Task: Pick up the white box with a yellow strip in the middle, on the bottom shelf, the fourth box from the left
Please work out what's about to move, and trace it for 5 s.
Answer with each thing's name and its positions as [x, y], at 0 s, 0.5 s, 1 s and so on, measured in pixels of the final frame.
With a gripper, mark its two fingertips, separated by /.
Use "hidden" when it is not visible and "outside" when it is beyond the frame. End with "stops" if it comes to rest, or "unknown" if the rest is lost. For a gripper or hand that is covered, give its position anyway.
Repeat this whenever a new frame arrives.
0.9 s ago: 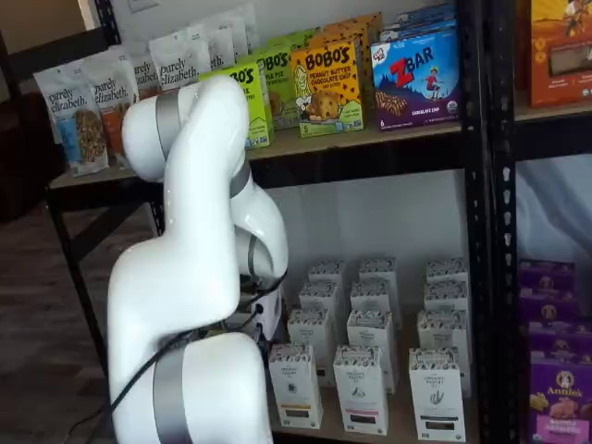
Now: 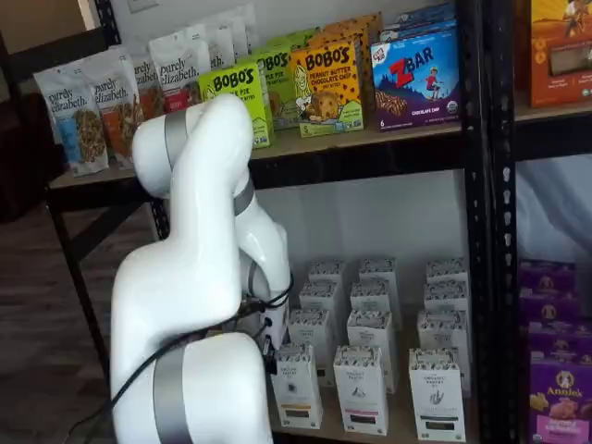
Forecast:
gripper: [272, 364]/[282, 334] [280, 360]/[289, 331] [285, 363]/[294, 335] [284, 365]/[293, 337] [285, 368]/[293, 339] [286, 368]/[294, 340] [287, 362]/[295, 333] [284, 366]/[293, 338] [287, 367]/[295, 340] [288, 370]/[296, 341] [289, 369]/[295, 346]

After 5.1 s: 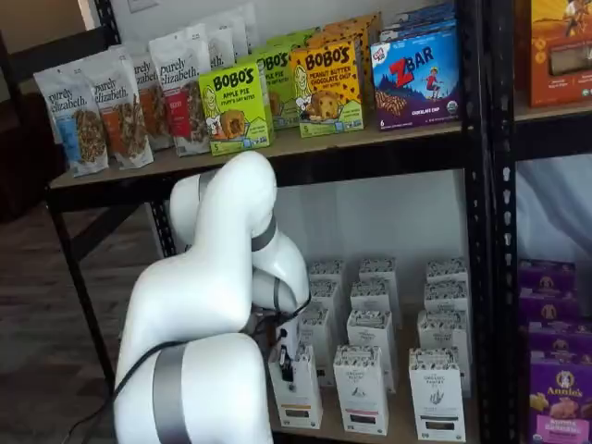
white box with yellow strip: [296, 386] [296, 386] [295, 387] [295, 388] [291, 394] [286, 400] [280, 405] [279, 405] [280, 401] [281, 393] [280, 389]
gripper: [289, 369]/[295, 347] [289, 368]/[295, 345] [289, 366]/[294, 348] [289, 367]/[294, 349] [286, 373]/[291, 355] [278, 381]/[283, 364] [272, 386]/[278, 368] [269, 390]/[275, 371] [271, 383]/[278, 363] [271, 375]/[278, 354] [267, 365]/[274, 345]

